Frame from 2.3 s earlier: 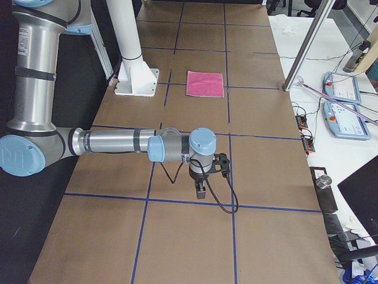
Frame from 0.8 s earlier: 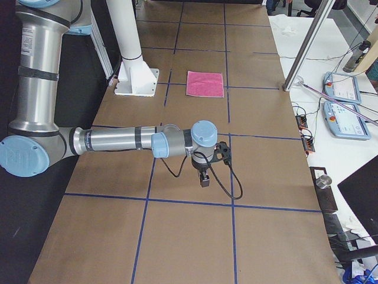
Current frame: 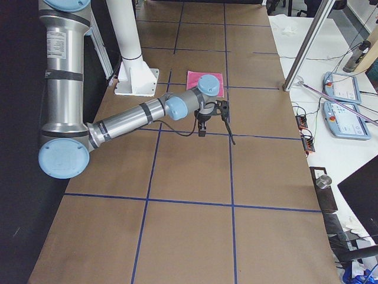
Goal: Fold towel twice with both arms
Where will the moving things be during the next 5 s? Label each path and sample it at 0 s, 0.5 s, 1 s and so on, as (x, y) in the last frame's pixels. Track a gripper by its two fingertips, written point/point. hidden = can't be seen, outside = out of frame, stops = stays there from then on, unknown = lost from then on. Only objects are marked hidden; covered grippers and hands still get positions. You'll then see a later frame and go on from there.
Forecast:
robot's left gripper: outside/(202, 1) outside/(203, 0) outside/(204, 0) outside/(204, 0) outside/(204, 0) outside/(204, 0) outside/(204, 0) outside/(204, 0) outside/(205, 0) (208, 8)/(208, 11) (207, 26)/(210, 29)
robot's right gripper: (201, 112)/(201, 127) (195, 87)/(192, 99) (187, 85)/(182, 95) (188, 88)/(182, 96) (188, 88)/(182, 97) (189, 90)/(183, 98) (189, 90)/(184, 97) (189, 92)/(185, 97) (187, 94)/(187, 94) stops

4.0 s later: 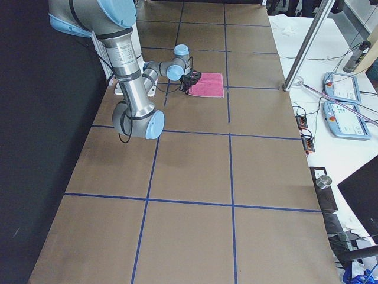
robot's left gripper: outside/(205, 0) (208, 8)/(208, 11) (207, 26)/(210, 29) (198, 48)/(203, 51) (188, 63)/(194, 68) (185, 67)/(190, 72) (185, 69)/(190, 74) (185, 70)/(189, 75) (184, 72)/(187, 75) stops

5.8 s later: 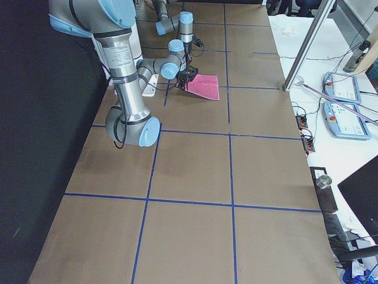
pink and grey towel: (201, 84) (202, 85) (203, 86) (204, 87) (206, 87) stops
robot's left gripper: (185, 71)/(185, 71) (188, 68)/(188, 68) (198, 68)/(198, 68) (206, 71)/(206, 71) (208, 73)/(208, 73) (211, 74)/(212, 74) (210, 72)/(215, 74) (204, 72)/(210, 74) (197, 73)/(203, 76) stops
robot's right gripper: (184, 90)/(184, 90) (183, 89)/(183, 89) (198, 89)/(198, 89) (208, 91)/(208, 91) (210, 93)/(210, 93) (212, 93)/(212, 94) (212, 91)/(209, 95) (215, 82)/(207, 92) stops

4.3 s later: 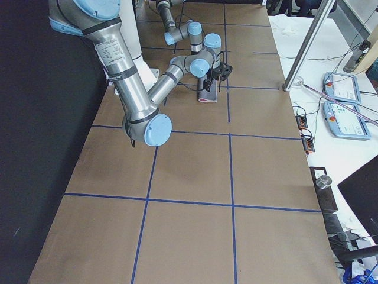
pink and grey towel: (207, 89) (207, 89) (207, 89) (207, 89) (207, 89) (207, 89) (207, 91) (208, 92) (208, 94) (208, 97) (208, 98)
robot's left gripper: (194, 74)/(201, 77) (195, 74)/(201, 77) (197, 74)/(203, 77) (198, 75)/(203, 78) (200, 76)/(201, 77) (204, 75)/(204, 75) (207, 76)/(208, 76) (205, 83)/(205, 83) (205, 91)/(206, 91) (209, 97)/(210, 98) (207, 90)/(212, 92)
robot's right gripper: (216, 81)/(208, 91) (216, 81)/(208, 92) (215, 82)/(207, 92) (214, 82)/(207, 92) (214, 81)/(207, 92) (215, 81)/(207, 91) (218, 84)/(210, 94) (220, 88)/(212, 99) (219, 89)/(211, 100) (217, 94)/(209, 105) (217, 95)/(209, 106)

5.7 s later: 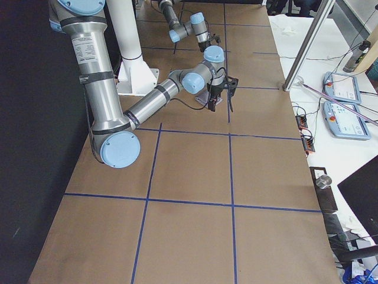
robot's left gripper: (210, 69)/(212, 72) (218, 49)/(218, 54) (219, 29)/(217, 33) (214, 12)/(211, 16) (209, 6)/(206, 10) outside/(203, 3) outside outside outside stops
robot's right gripper: (218, 97)/(213, 110) (220, 110)/(217, 125) (217, 134)/(218, 150) (210, 144)/(212, 163) (204, 155)/(207, 175) (193, 168)/(195, 188) (189, 174)/(191, 194) (190, 173)/(192, 193) stops

